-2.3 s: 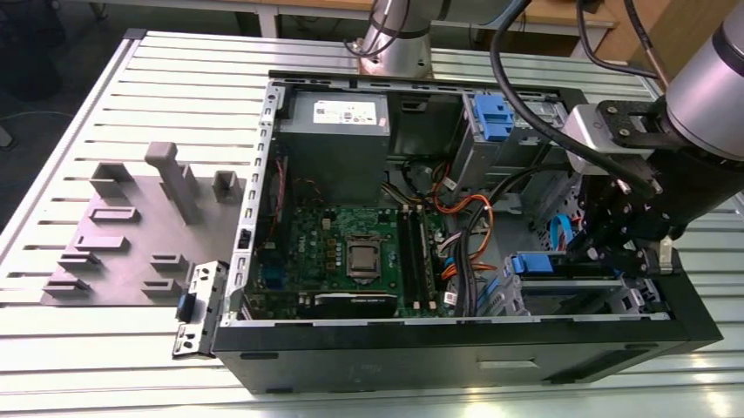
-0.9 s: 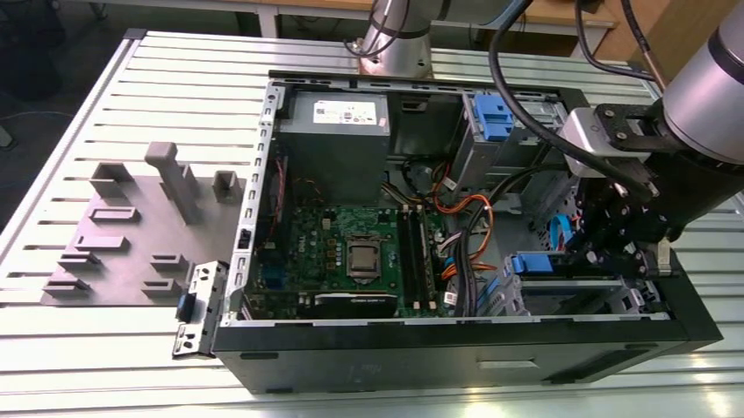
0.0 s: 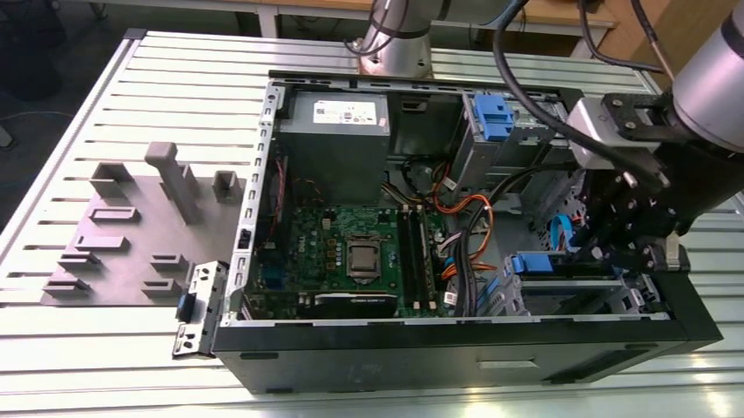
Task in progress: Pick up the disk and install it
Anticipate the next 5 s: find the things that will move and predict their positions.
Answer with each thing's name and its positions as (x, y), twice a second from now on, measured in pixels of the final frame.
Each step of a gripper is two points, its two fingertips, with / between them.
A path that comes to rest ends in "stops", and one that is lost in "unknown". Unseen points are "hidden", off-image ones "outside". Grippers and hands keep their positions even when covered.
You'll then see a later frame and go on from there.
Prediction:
black robot gripper: (573, 259)/(570, 246) (577, 256)/(573, 243) (580, 254)/(575, 240) (581, 254)/(577, 240) (583, 253)/(579, 239) (585, 253)/(580, 239) (586, 252)/(582, 238) (588, 252)/(583, 238) (589, 251)/(584, 237) (588, 247)/(584, 233) (586, 241)/(582, 227)

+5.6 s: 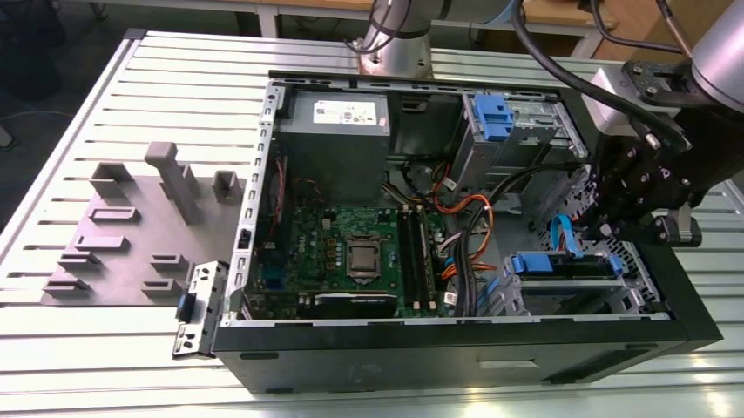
black robot gripper: (582, 237)/(578, 223) (582, 237)/(577, 223) (583, 237)/(578, 222) (586, 237)/(581, 220) (590, 238)/(584, 219) (593, 238)/(587, 217) (596, 238)/(590, 216) (598, 237)/(592, 215) (601, 236)/(594, 215) (598, 234)/(593, 219) (594, 233)/(591, 223)

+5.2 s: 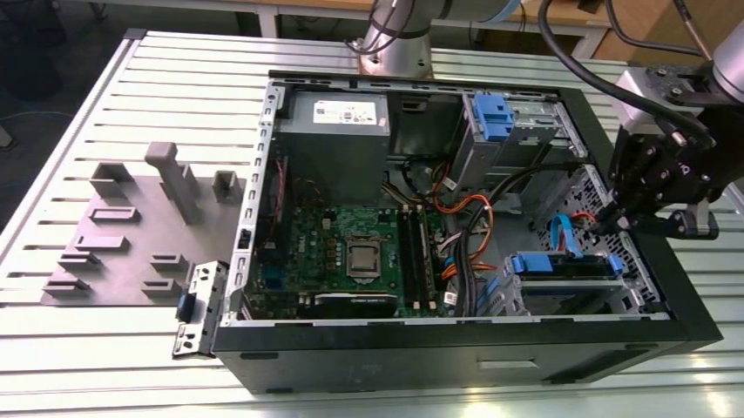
black robot gripper: (593, 232)/(591, 225) (588, 234)/(586, 228) (589, 241)/(587, 235) (592, 250)/(589, 244) (594, 257)/(592, 251) (594, 258)/(592, 253) (594, 260)/(592, 254) stops

